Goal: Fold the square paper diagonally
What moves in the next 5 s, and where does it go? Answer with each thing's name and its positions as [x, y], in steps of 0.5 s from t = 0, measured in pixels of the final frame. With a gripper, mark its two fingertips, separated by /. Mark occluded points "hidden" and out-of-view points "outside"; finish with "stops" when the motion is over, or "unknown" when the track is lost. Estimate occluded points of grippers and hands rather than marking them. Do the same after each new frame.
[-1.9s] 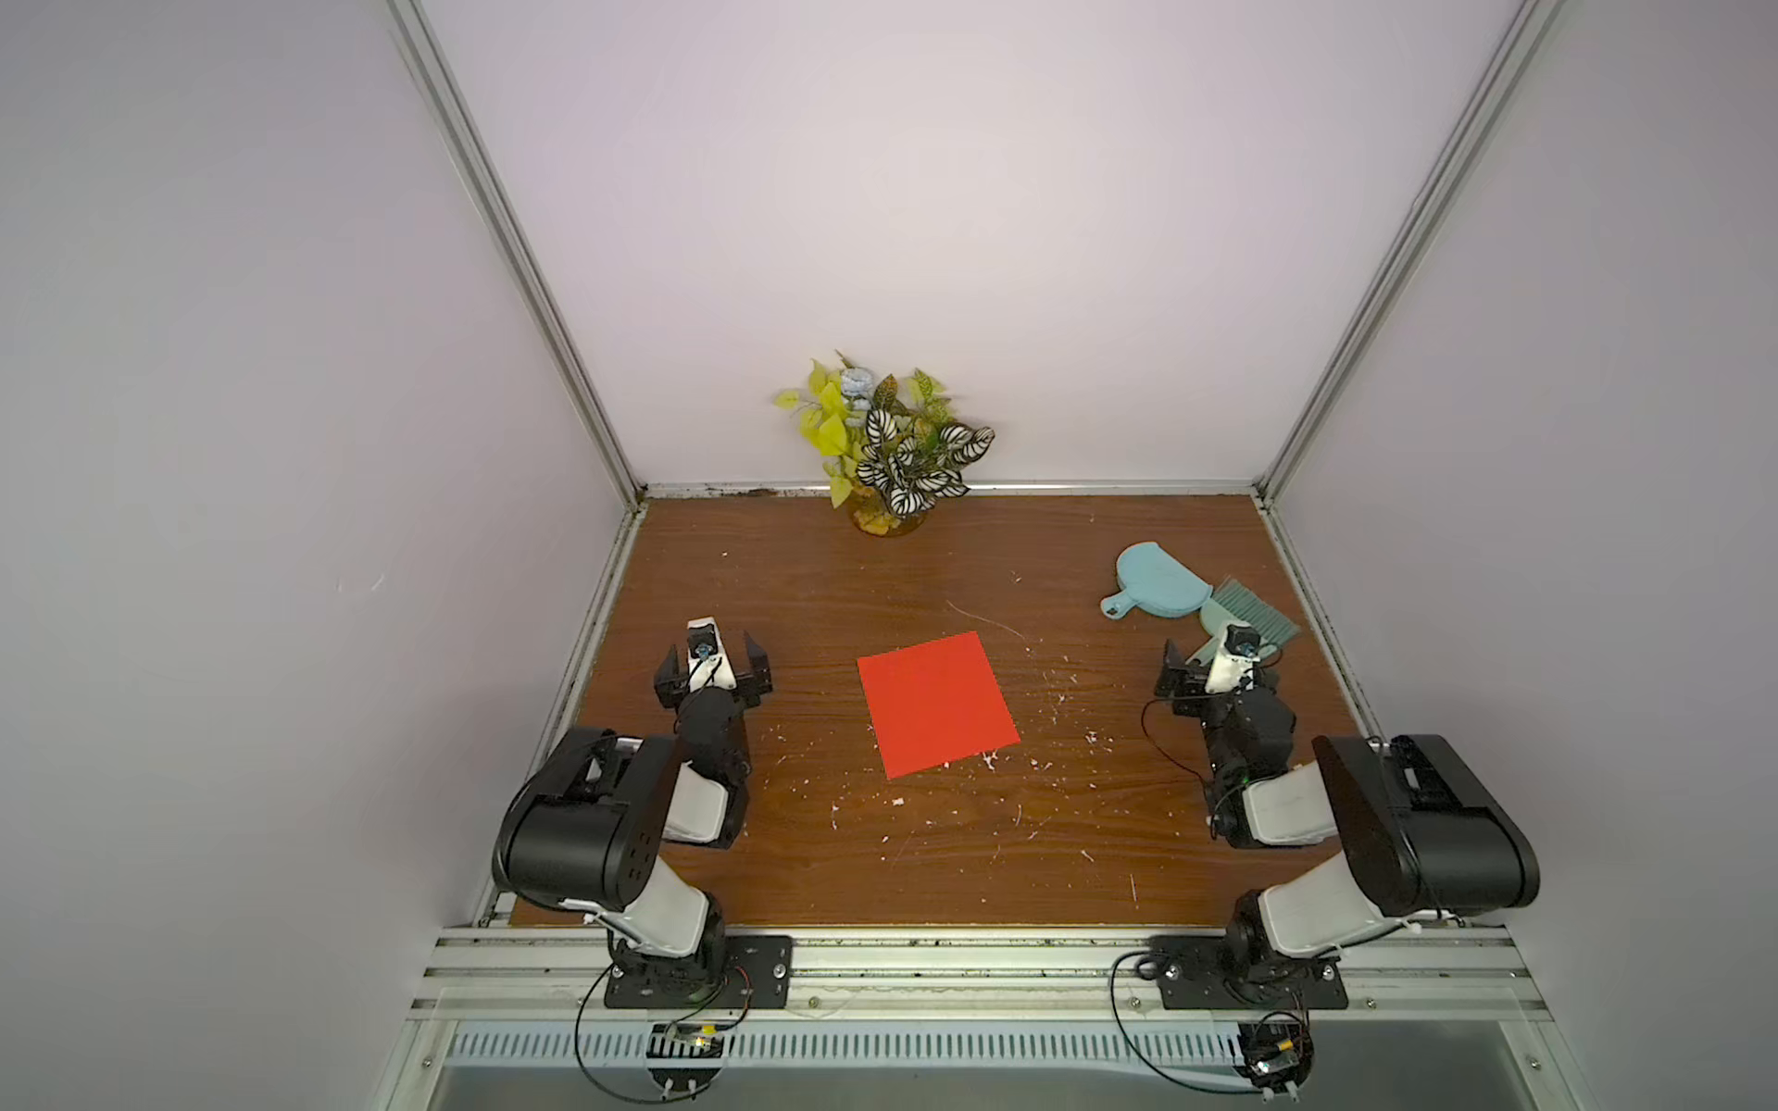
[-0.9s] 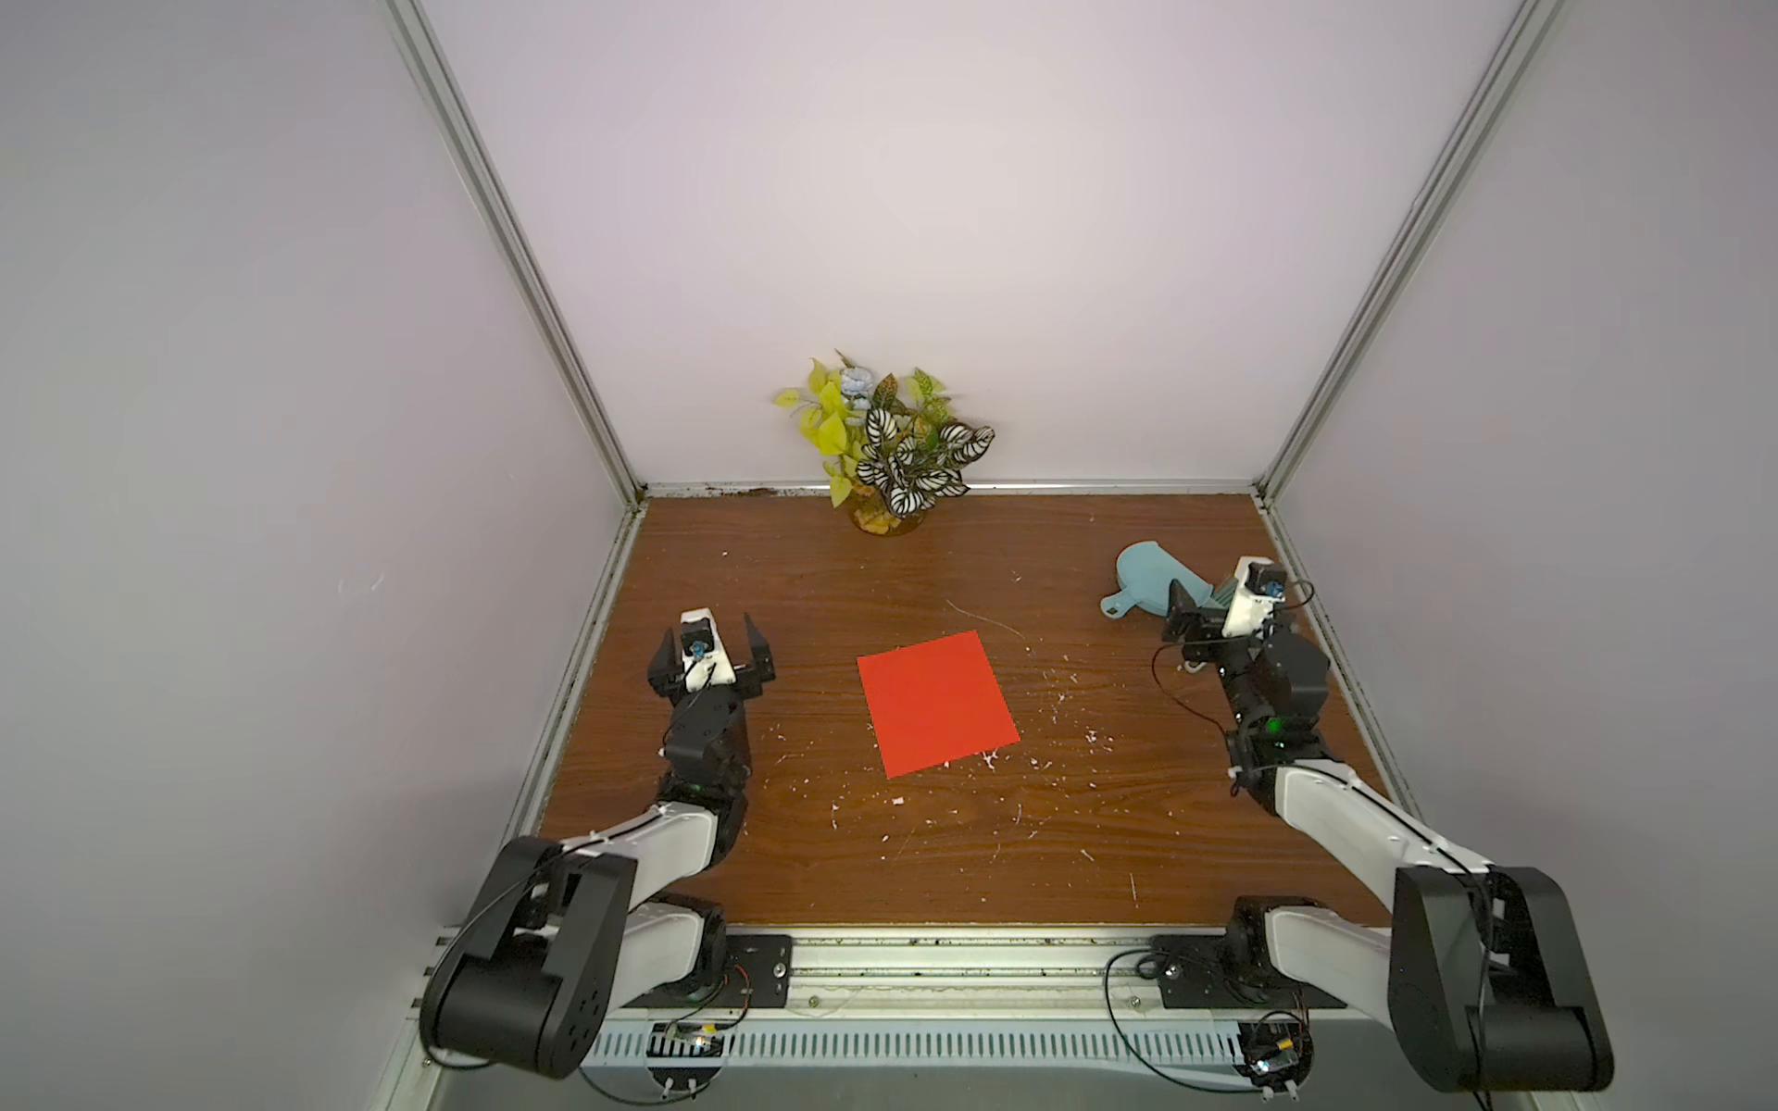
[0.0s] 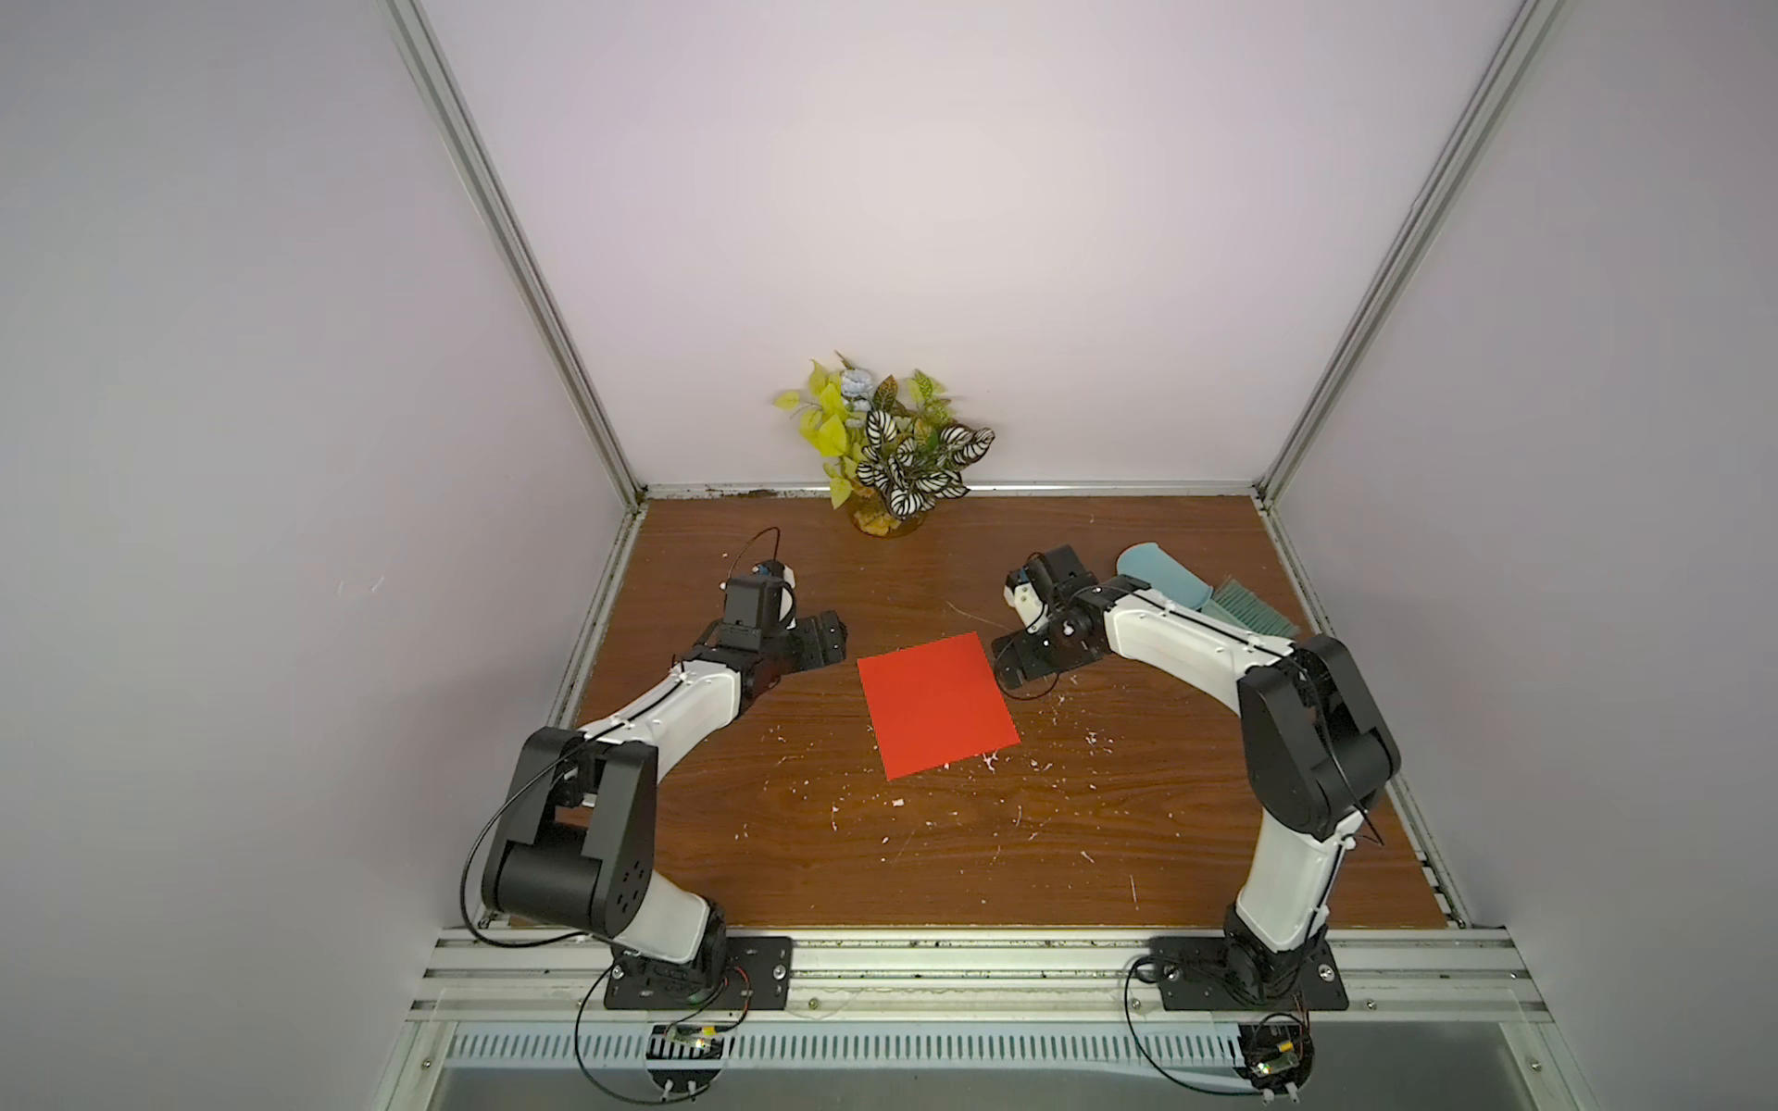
red square paper: [936, 703] [936, 703] [936, 703] [936, 703] [936, 703] [935, 696] [936, 672] [945, 649] [953, 646] stops
robot's left gripper: [791, 642]/[846, 630] [810, 645]/[863, 634] [821, 657]/[868, 646] [850, 659]/[884, 652] [864, 665]/[889, 660] [876, 661]/[876, 661] [901, 618]/[901, 618] [947, 614]/[947, 614] stops
robot's right gripper: [998, 672]/[1052, 653] [983, 705]/[1033, 675] [989, 714]/[1038, 682] [989, 714]/[1038, 681] [989, 714]/[1038, 681] [984, 712]/[1033, 680] [1007, 630]/[1050, 588] [993, 643]/[1004, 582] [980, 638]/[983, 601] [985, 621]/[987, 584] [970, 622]/[970, 603]

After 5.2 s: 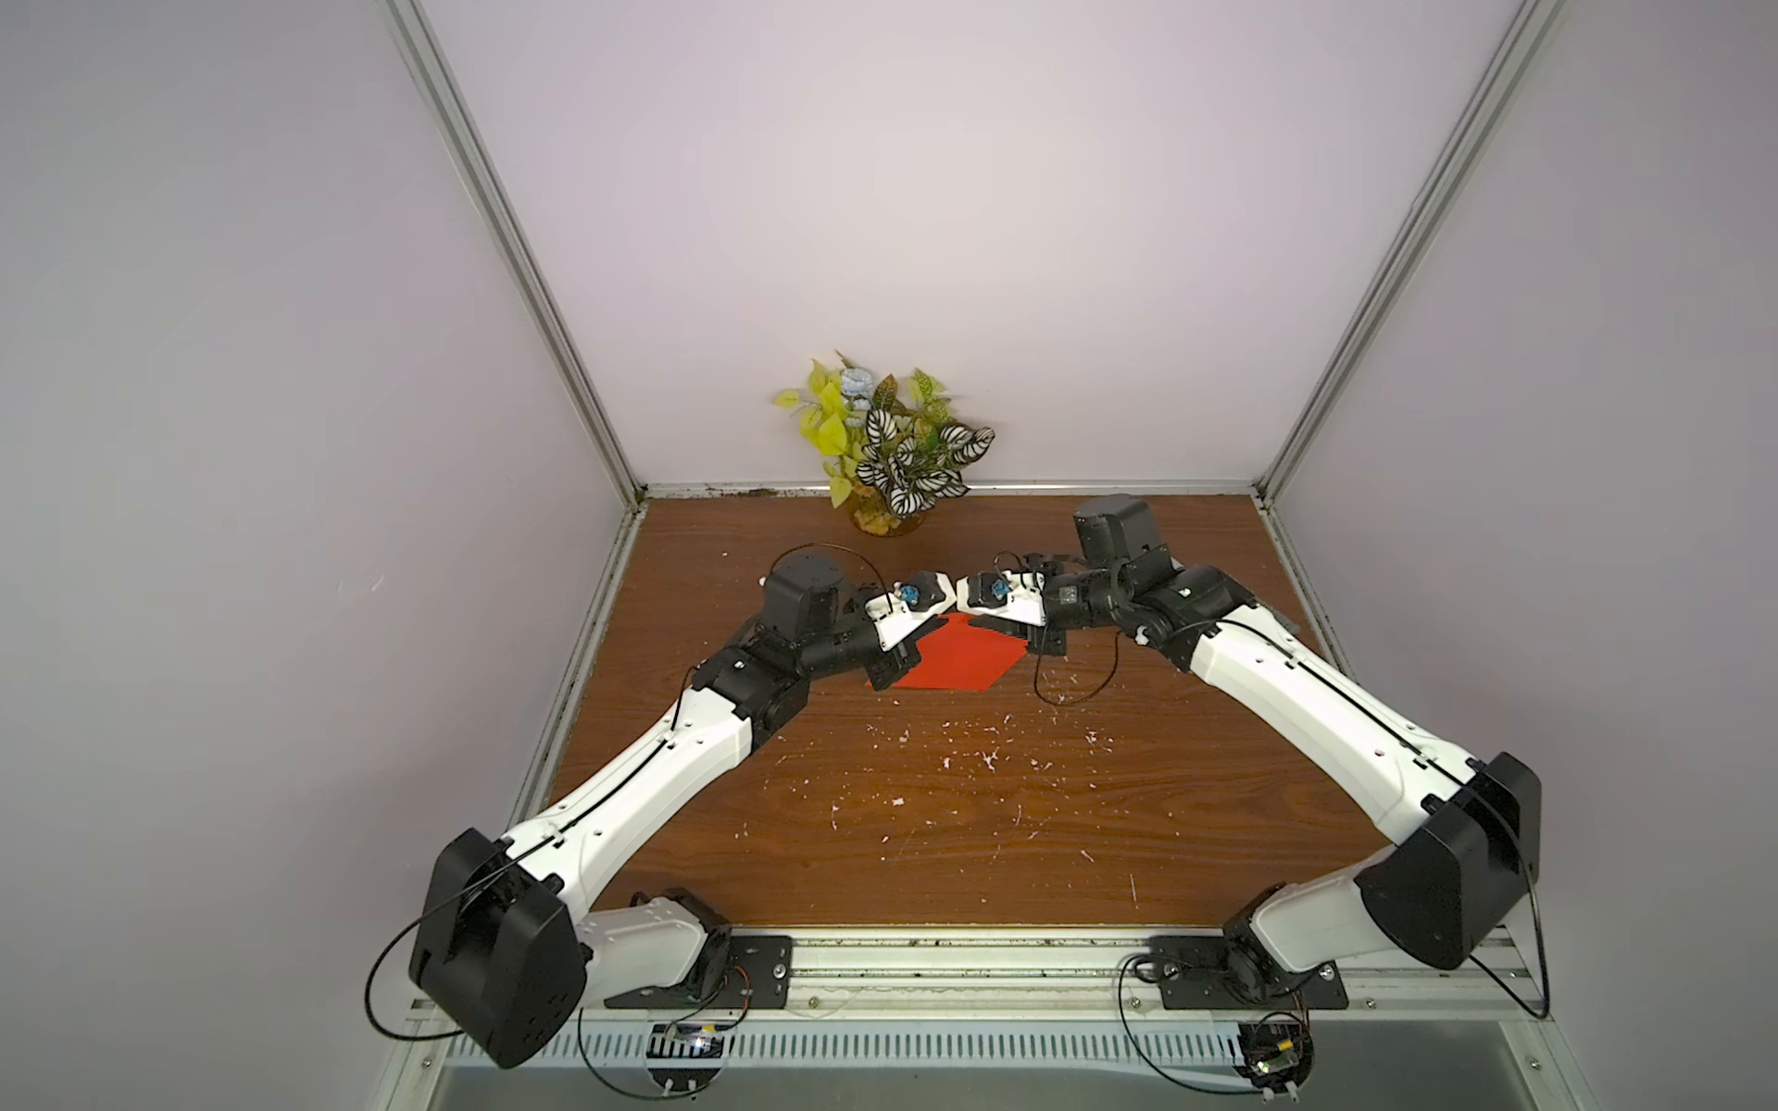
red square paper: [961, 650] [975, 655] [976, 648] [974, 640] [977, 622] [989, 586] [952, 547] [1012, 549] stops
robot's left gripper: [948, 621]/[948, 621] [953, 617]/[953, 617] [928, 583]/[955, 646] [949, 597]/[963, 637] [960, 618]/[960, 618] [945, 563]/[945, 563] [934, 506]/[934, 506] [999, 514]/[999, 514] [1000, 507]/[1000, 507] [1000, 514]/[1000, 514] [991, 523]/[991, 523]
robot's right gripper: [969, 621]/[969, 603] [973, 620]/[973, 607] [983, 617]/[983, 617] [992, 610]/[992, 610] [991, 610]/[991, 610] [1036, 604]/[1066, 539] [1082, 605]/[1160, 555] [1077, 608]/[1159, 563] [1056, 600]/[1130, 552] [1040, 593]/[1110, 541] [1042, 604]/[1097, 555]

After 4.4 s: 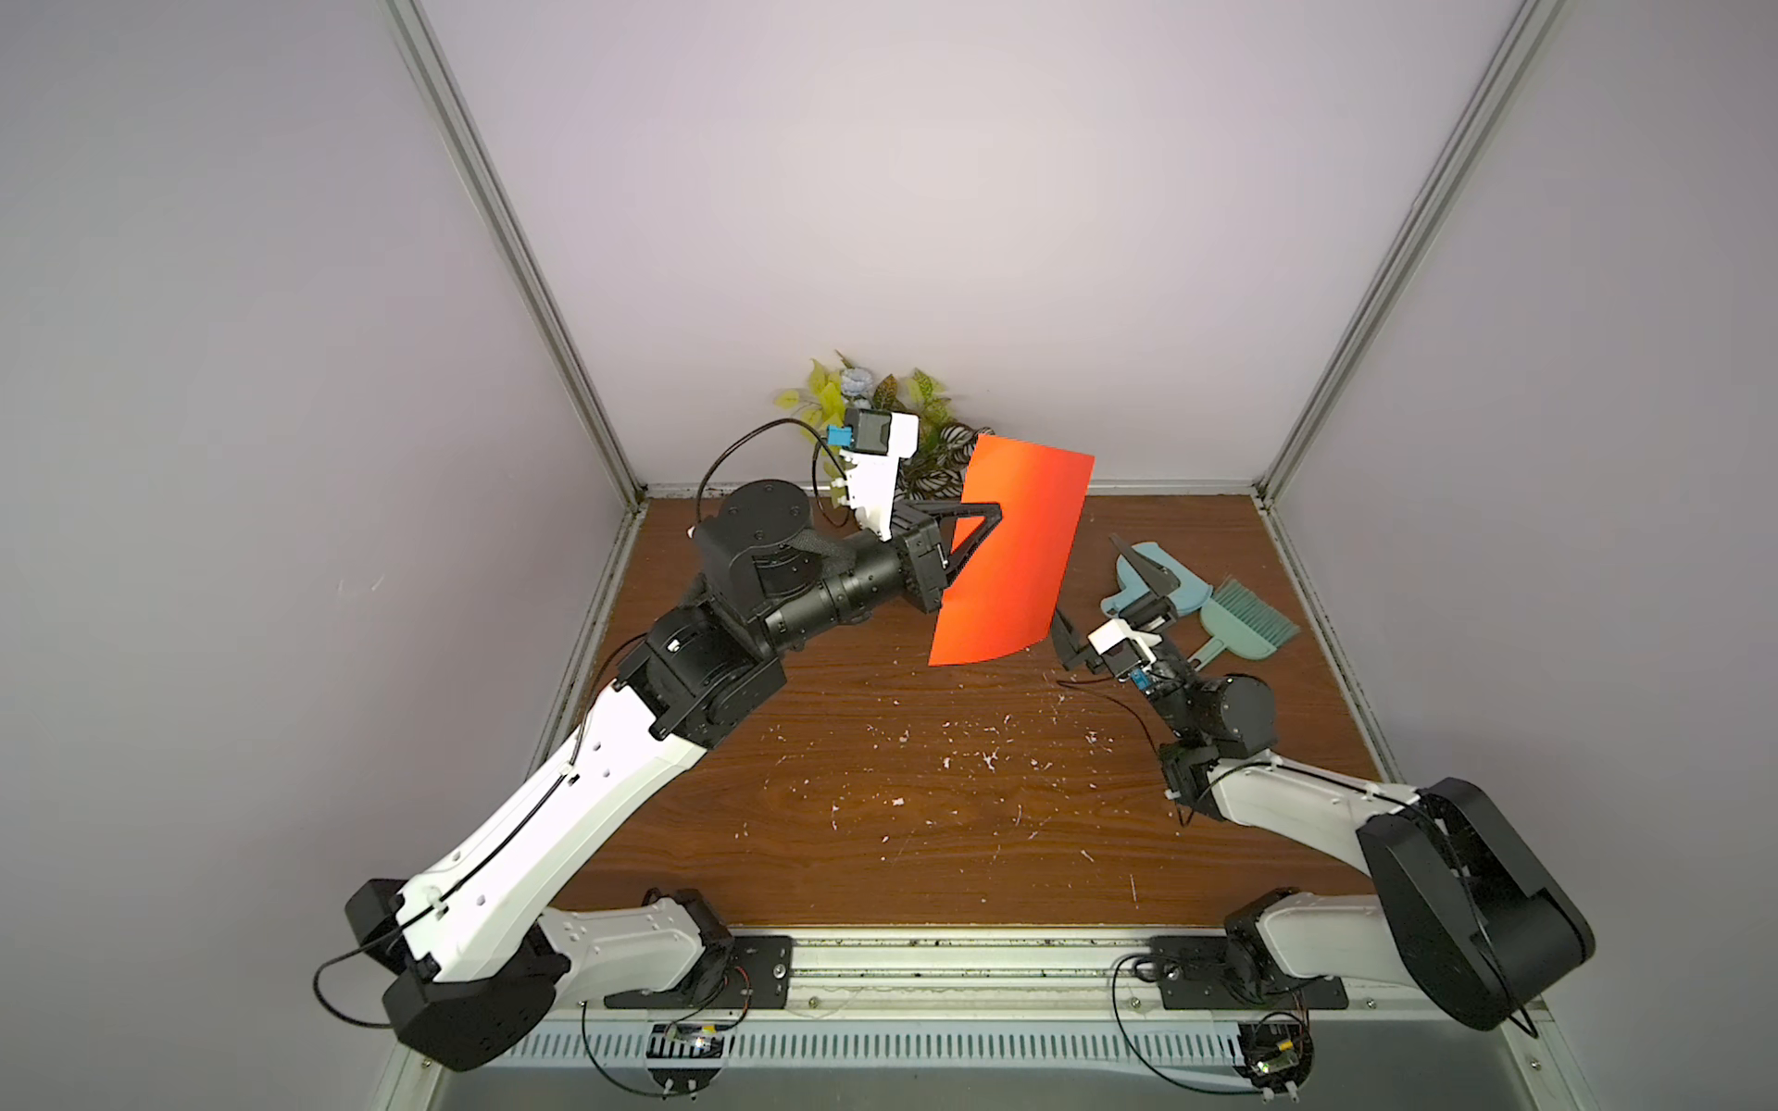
red square paper: [1011, 547] [1008, 551] [1004, 554] [999, 558] [993, 562] [997, 563] [1003, 561] [990, 563] [979, 568] [966, 567] [950, 566]
robot's left gripper: [1000, 512]/[1000, 512] [992, 520]/[992, 520] [990, 529]/[990, 529] [996, 527]/[996, 527] [1005, 522]/[1005, 522] [1006, 519]/[1006, 519] [998, 514]/[998, 514] [969, 516]/[969, 516] [963, 523]/[963, 523] [950, 516]/[950, 516] [936, 509]/[936, 509]
robot's right gripper: [1038, 592]/[1109, 540] [1048, 601]/[1110, 551] [1023, 612]/[1068, 562] [1007, 608]/[1049, 558] [1015, 580]/[1071, 538] [1009, 580]/[1068, 535] [1018, 585]/[1079, 542] [1007, 610]/[1039, 569] [997, 621]/[1016, 587] [990, 628]/[999, 601] [988, 633]/[992, 618]

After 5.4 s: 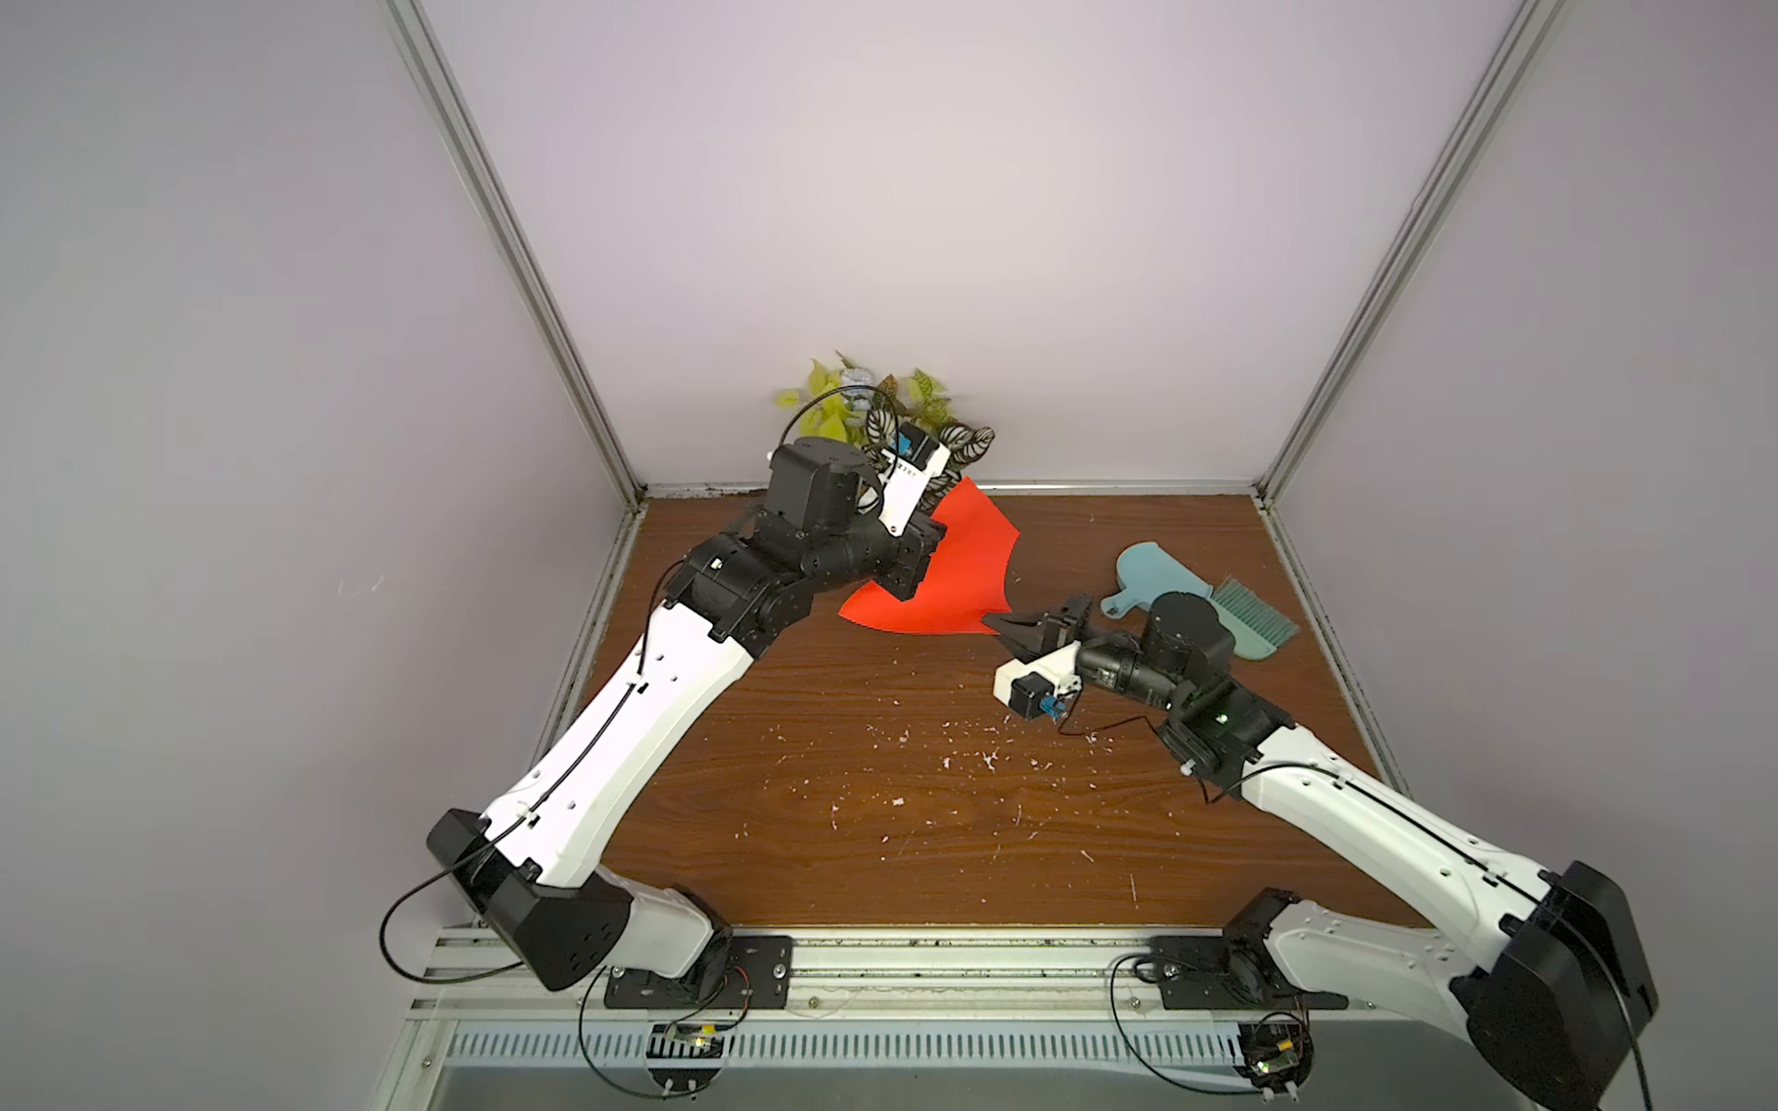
red square paper: [939, 569] [932, 641] [933, 687] [942, 712] stops
robot's left gripper: [944, 529]/[944, 529] [946, 624]/[947, 625] [946, 676]/[946, 676] [957, 692]/[957, 692] [962, 695]/[962, 695] [964, 697]/[966, 700] [964, 695]/[968, 700] [963, 695]/[967, 701] [960, 696]/[960, 696] [936, 705]/[936, 705] [941, 700]/[941, 700]
robot's right gripper: [983, 623]/[983, 621] [965, 672]/[965, 671] [965, 701]/[965, 699] [968, 707]/[967, 706] [980, 711]/[980, 709] [979, 706]/[979, 704] [981, 707]/[981, 705] [977, 697]/[977, 694] [984, 697]/[981, 667] [1033, 666]/[1047, 622] [1016, 701]/[1024, 680]

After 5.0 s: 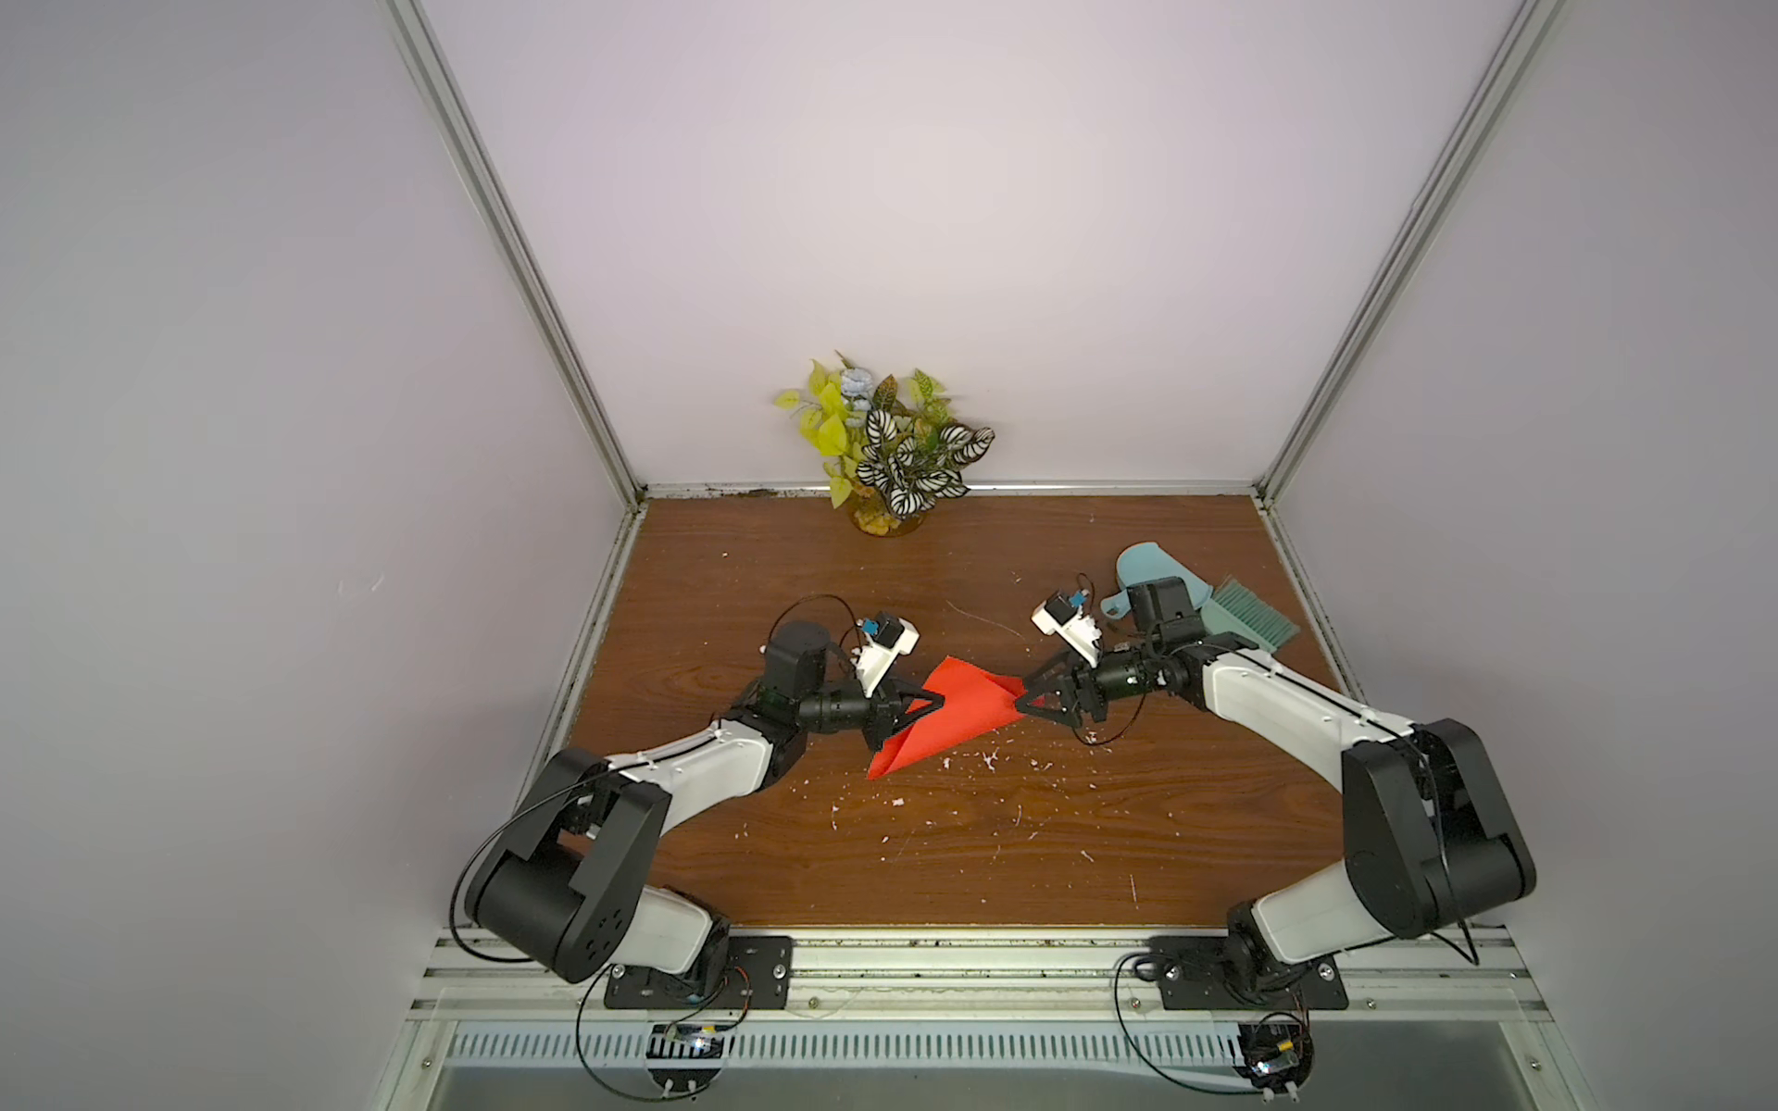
robot's right gripper: [1016, 701]/[1023, 681] [1011, 698]/[1015, 680] [999, 709]/[1002, 695] [993, 698]/[995, 689] [986, 707]/[989, 699] stops

